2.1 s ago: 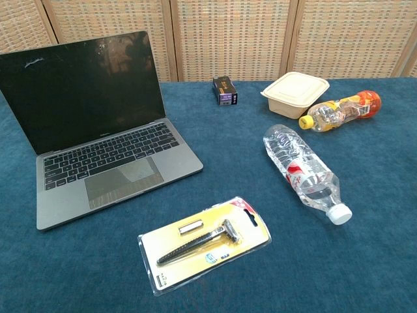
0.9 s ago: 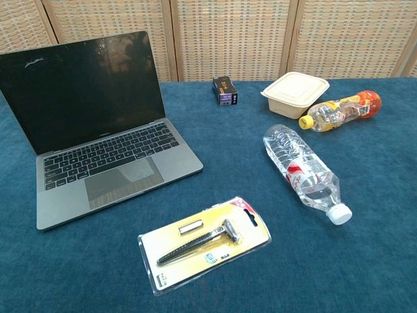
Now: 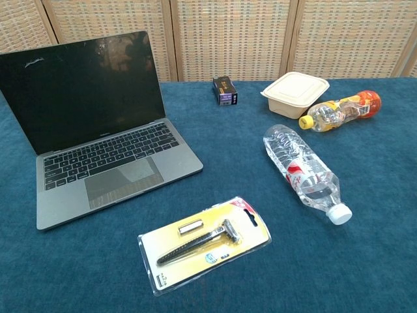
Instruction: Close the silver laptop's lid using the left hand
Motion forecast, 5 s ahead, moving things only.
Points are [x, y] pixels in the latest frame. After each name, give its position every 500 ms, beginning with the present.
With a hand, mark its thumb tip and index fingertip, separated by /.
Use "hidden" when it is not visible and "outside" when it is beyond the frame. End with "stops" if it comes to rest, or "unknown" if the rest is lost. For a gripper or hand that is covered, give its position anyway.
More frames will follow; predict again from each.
left robot hand: outside [17, 79]/[29, 12] [45, 54]/[56, 3] [69, 51]/[75, 11] [66, 51]/[74, 27] [72, 52]/[85, 36] [63, 38]/[87, 36] [63, 38]/[87, 35] [59, 35]/[85, 40] [61, 34]/[89, 46] [66, 32]/[95, 49]

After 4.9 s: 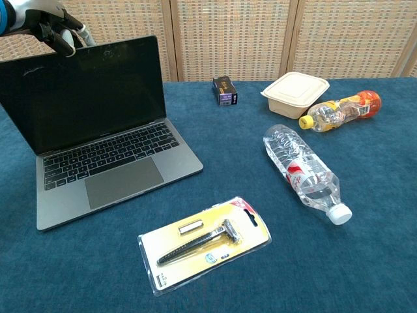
silver laptop: [98, 131] [99, 132] [100, 136] [102, 142] [106, 153] [112, 168] [113, 170] [114, 171] stops
left robot hand: [66, 31]/[95, 48] [66, 38]/[93, 55] [76, 41]/[106, 61] [87, 55]/[117, 76] [100, 76]/[130, 101] [116, 98]/[145, 122] [119, 118]/[145, 141] [119, 133]/[144, 157] [118, 139]/[143, 161] [117, 132]/[141, 150] [97, 111]/[111, 99]

